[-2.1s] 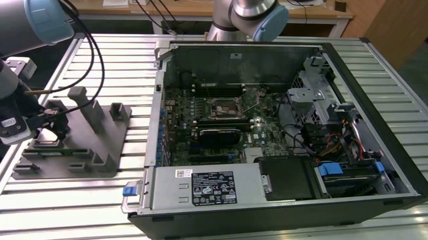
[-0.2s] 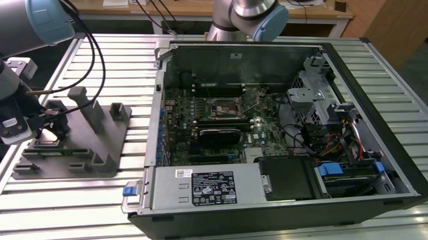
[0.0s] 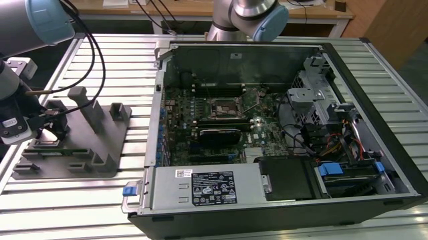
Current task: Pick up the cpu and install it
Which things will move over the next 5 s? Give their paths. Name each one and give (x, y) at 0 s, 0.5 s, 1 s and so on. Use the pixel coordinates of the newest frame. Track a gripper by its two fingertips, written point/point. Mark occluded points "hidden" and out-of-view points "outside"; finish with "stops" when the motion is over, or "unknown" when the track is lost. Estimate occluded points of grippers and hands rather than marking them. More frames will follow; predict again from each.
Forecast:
silver square CPU: (47, 137) (47, 137) (47, 136) (47, 135) (43, 130) (40, 127) (38, 125) (36, 123) stops
gripper: (62, 136)/(42, 135) (62, 136)/(43, 135) (62, 135)/(42, 135) (60, 134)/(41, 134) (56, 130)/(36, 129) (54, 127)/(34, 127) (52, 125)/(32, 125) (50, 123)/(30, 123) stops

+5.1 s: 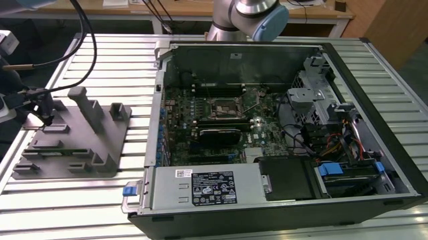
silver square CPU: (34, 121) (33, 121) (31, 119) (28, 117) (26, 114) (23, 112) (20, 109) (18, 107) (15, 104) (13, 101) (10, 98)
gripper: (49, 121)/(28, 121) (48, 121)/(27, 120) (47, 119)/(25, 118) (45, 116)/(23, 116) (42, 114)/(20, 113) (40, 112)/(18, 111) (38, 109)/(16, 109) (36, 106)/(13, 106) (33, 104)/(10, 103) (31, 101)/(7, 100) (29, 98)/(5, 98)

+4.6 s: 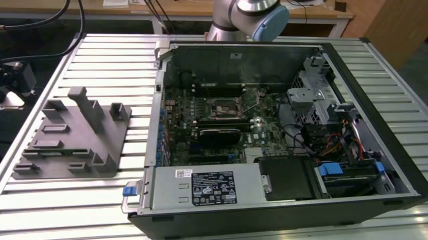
silver square CPU: (12, 101) (9, 98) (6, 95) (3, 92) (2, 89) (1, 86) (1, 83) hidden hidden hidden hidden
gripper: (31, 100)/(7, 100) (28, 98)/(4, 97) (26, 95)/(1, 94) (23, 92)/outside (20, 88)/outside (17, 85)/outside (14, 82)/outside (11, 78)/outside stops

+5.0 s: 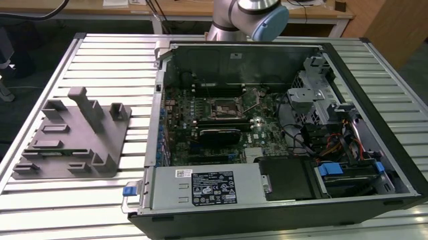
silver square CPU: hidden (1, 76) (3, 75) (8, 75) (14, 75) (21, 75) (28, 75) (35, 74) (41, 74) (49, 74) (53, 74)
gripper: (11, 76)/outside (16, 76)/outside (22, 76)/outside (29, 76)/(2, 75) (35, 76)/(9, 75) (42, 76)/(15, 75) (48, 76)/(22, 75) (55, 76)/(28, 75) (62, 76)/(36, 75) (69, 76)/(43, 75) (77, 75)/(51, 75)

